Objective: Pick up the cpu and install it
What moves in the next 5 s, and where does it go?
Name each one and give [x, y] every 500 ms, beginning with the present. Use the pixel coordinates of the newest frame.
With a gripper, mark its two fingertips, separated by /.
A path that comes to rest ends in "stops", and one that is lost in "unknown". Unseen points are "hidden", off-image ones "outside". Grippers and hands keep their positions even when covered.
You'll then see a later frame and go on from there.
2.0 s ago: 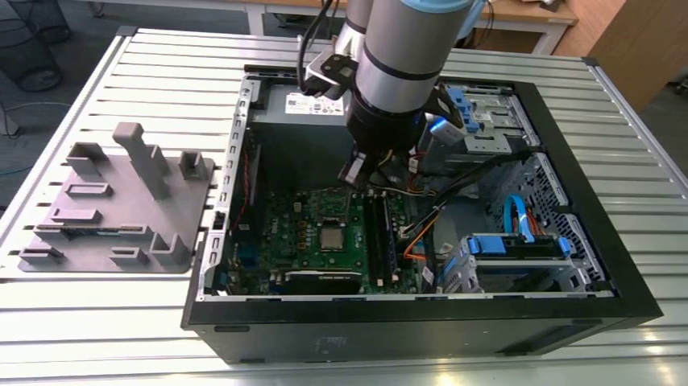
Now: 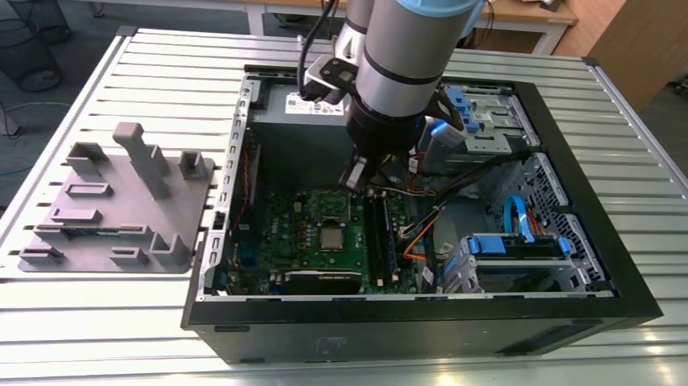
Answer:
metal CPU socket load plate: [332, 206] [332, 207] [332, 207] [332, 208] [332, 210] [332, 211] [332, 213] [332, 214] [332, 239] stops

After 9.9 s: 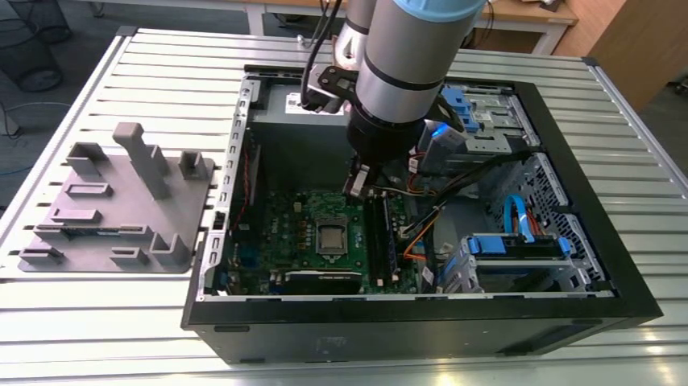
gripper: [361, 202]/[360, 202] [361, 201]/[360, 202] [361, 196]/[361, 197] [362, 193]/[362, 194] [361, 189]/[361, 190] [361, 187]/[361, 188] [362, 187]/[361, 188] [362, 187]/[362, 188] [361, 187]/[361, 187] [359, 186]/[359, 187] [356, 184]/[356, 185]

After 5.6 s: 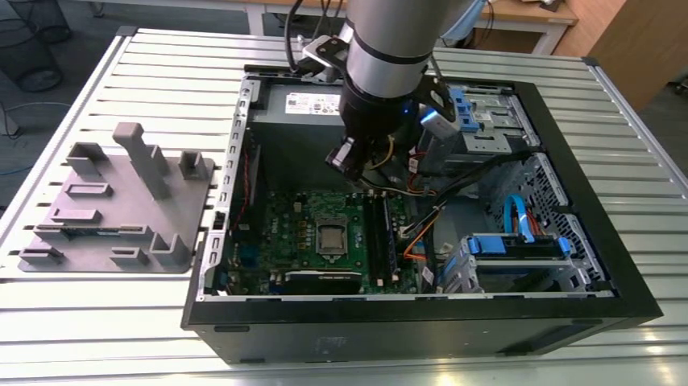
gripper: [356, 181]/[355, 181] [355, 182]/[355, 182] [354, 183]/[354, 183] [354, 184]/[353, 184] [354, 187]/[354, 187] [354, 191]/[354, 191] [355, 192]/[354, 192] [355, 193]/[355, 193] [356, 197]/[355, 198] [356, 206]/[356, 206] [356, 207]/[356, 208]

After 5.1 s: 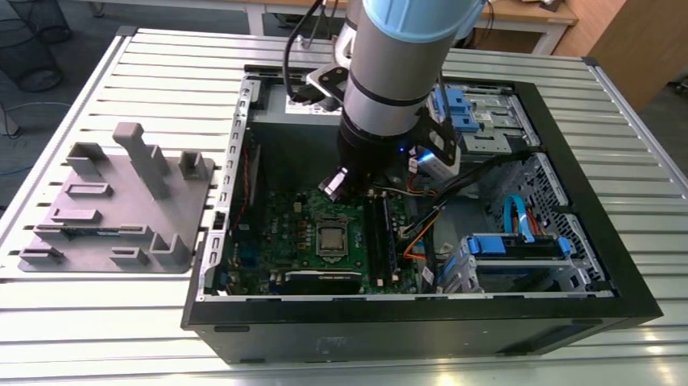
gripper: [356, 207]/[356, 208] [356, 207]/[356, 208] [356, 209]/[356, 209] [357, 211]/[357, 211] [357, 213]/[357, 213] [358, 216]/[358, 216] [358, 219]/[358, 219] [359, 221]/[358, 222] [359, 223]/[358, 223] stops

